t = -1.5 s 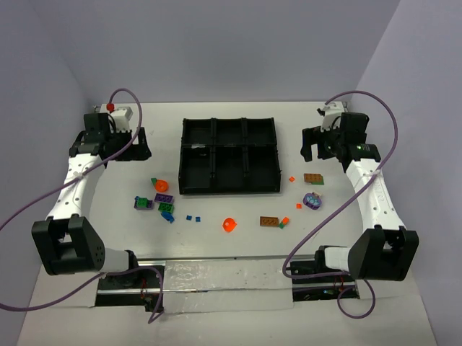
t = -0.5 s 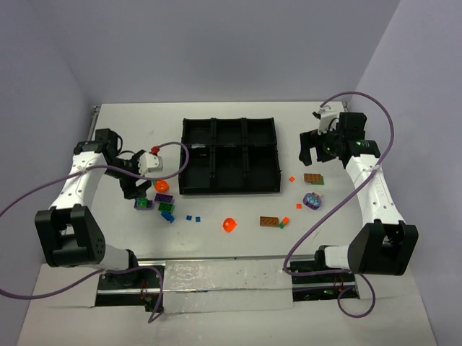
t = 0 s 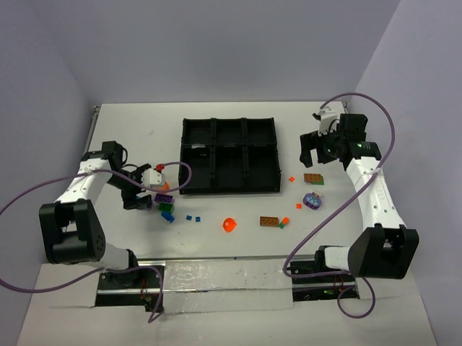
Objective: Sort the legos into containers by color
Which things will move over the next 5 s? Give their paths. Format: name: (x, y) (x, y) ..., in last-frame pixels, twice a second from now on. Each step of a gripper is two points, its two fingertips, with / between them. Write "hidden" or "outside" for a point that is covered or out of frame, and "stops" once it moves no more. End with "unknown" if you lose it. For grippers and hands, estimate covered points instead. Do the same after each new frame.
green square brick: (142, 203) (142, 203) (142, 203) (142, 203) hidden (141, 156) (196, 162) (208, 158) (209, 159) (209, 159) (205, 154)
purple curved brick: (144, 205) (144, 205) (144, 205) (144, 205) (144, 191) (144, 157) (200, 167) (212, 163) (214, 164) (214, 164) (220, 160)
robot's left gripper: (144, 188)/(144, 208) (145, 188)/(144, 206) (145, 197)/(143, 212) (145, 200)/(144, 208) (145, 204)/(144, 211) (142, 155)/(143, 163) (202, 161)/(202, 169) (210, 157)/(211, 165) (212, 158)/(213, 167) (212, 158)/(213, 166) (207, 153)/(208, 161)
robot's right gripper: (301, 159)/(323, 151) (301, 159)/(323, 151) (301, 159)/(322, 151) (300, 160)/(322, 152) (300, 159)/(321, 151) (285, 155)/(302, 143) (241, 154)/(251, 133) (220, 168)/(225, 145) (213, 171)/(215, 150) (213, 168)/(214, 156) (218, 166)/(218, 157)

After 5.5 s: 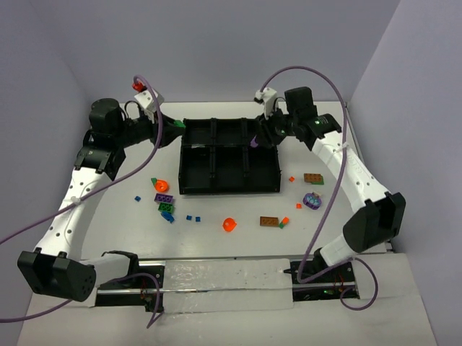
purple curved brick: (255, 141) (260, 120) (259, 123) hidden hidden (259, 133) stops
robot's left gripper: (179, 123)/(185, 129) (176, 117)/(183, 121) (174, 116)/(181, 120) (174, 118)/(181, 121) (176, 120)/(183, 124) (178, 122)/(184, 125) (193, 114)/(200, 117) (193, 119)/(200, 120) (193, 123)/(201, 124) stops
robot's right gripper: (256, 140)/(262, 134) (260, 116)/(269, 115) (257, 120)/(265, 119) (254, 125)/(262, 124) (252, 129)/(262, 128) (248, 124)/(265, 122) (247, 103)/(269, 101) (277, 89)/(302, 88) (282, 97)/(307, 96) stops

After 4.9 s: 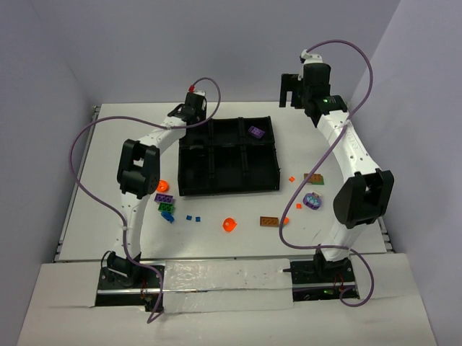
robot's left gripper: (193, 129)/(201, 130) (192, 120)/(201, 121) (171, 99)/(183, 101) (150, 158)/(157, 168) (144, 172)/(146, 185) (149, 172)/(150, 187) (154, 176)/(154, 191) (156, 180)/(156, 189) (148, 178)/(148, 184) (176, 118)/(180, 124) (195, 119)/(202, 121)
robot's right gripper: (283, 98)/(309, 98) (283, 99)/(308, 99) (281, 109)/(305, 107) (284, 120)/(309, 116) (290, 126)/(316, 121) (296, 133)/(321, 127) (298, 133)/(323, 127) (297, 133)/(322, 128) stops

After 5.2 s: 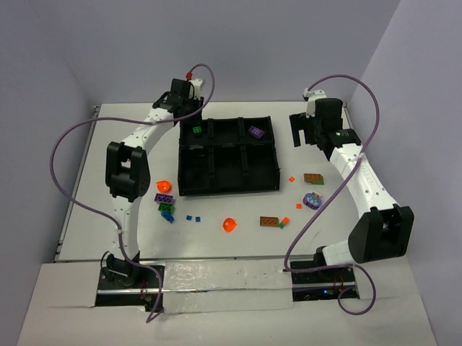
robot's left gripper: (195, 119)/(201, 121) (195, 124)/(202, 125) (191, 122)/(200, 124) (190, 113)/(198, 116) (158, 165)/(161, 172) (155, 202)/(164, 213) (153, 205)/(168, 214) (158, 206)/(172, 216) (160, 205)/(171, 210) (149, 201)/(160, 205) (153, 130)/(164, 134)
robot's right gripper: (298, 137)/(323, 131) (299, 140)/(324, 135) (300, 140)/(325, 134) (299, 140)/(324, 134) (296, 142)/(321, 136) (298, 146)/(323, 140) stops

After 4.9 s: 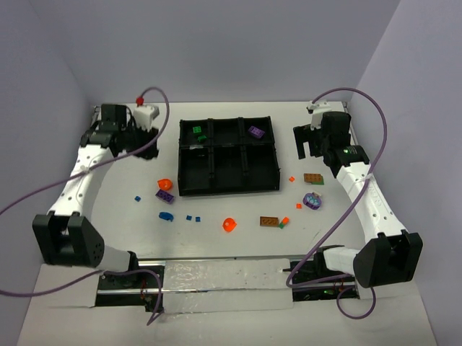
purple flat rectangular brick: (165, 196) (165, 196) (165, 196) (165, 196) (165, 196) (165, 196) (165, 196) (165, 196) (161, 194) (164, 151) (207, 147)
robot's left gripper: (147, 149)/(158, 154) (180, 114)/(190, 118) (191, 121)/(200, 125) (187, 110)/(203, 117) (133, 143)/(141, 159) (158, 183)/(155, 200) (170, 188)/(166, 203) (169, 191)/(164, 203) (160, 194)/(157, 201) (162, 148)/(162, 156) (211, 143)/(213, 152)
robot's right gripper: (301, 147)/(326, 140) (300, 143)/(326, 137) (300, 143)/(326, 137) (299, 144)/(325, 137) (297, 144)/(322, 137) (297, 146)/(322, 138) (299, 147)/(324, 140) (301, 147)/(326, 140) (301, 147)/(326, 139) (292, 149)/(315, 142) (239, 151)/(254, 145)

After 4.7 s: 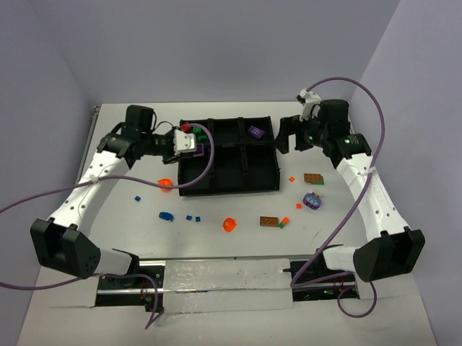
purple flat rectangular brick: (196, 150) (212, 146) (224, 143) (231, 133) (248, 118) (257, 123) (255, 128) (254, 133) stops
robot's left gripper: (193, 147)/(193, 156) (217, 143)/(219, 151) (221, 142)/(224, 150) (221, 142)/(224, 152) (161, 121)/(183, 134) (140, 130)/(164, 135) (140, 135)/(164, 141) (141, 137)/(165, 143) (142, 137)/(165, 143) (144, 136)/(167, 143) (150, 132)/(172, 140)
robot's right gripper: (273, 143)/(295, 137) (229, 156)/(243, 153) (222, 150)/(233, 147) (223, 148)/(226, 147) (259, 114)/(264, 114) (258, 125)/(263, 124) (249, 130)/(254, 128) (253, 137)/(258, 135) (256, 135)/(261, 132) (250, 124)/(260, 120) (299, 143)/(309, 139)

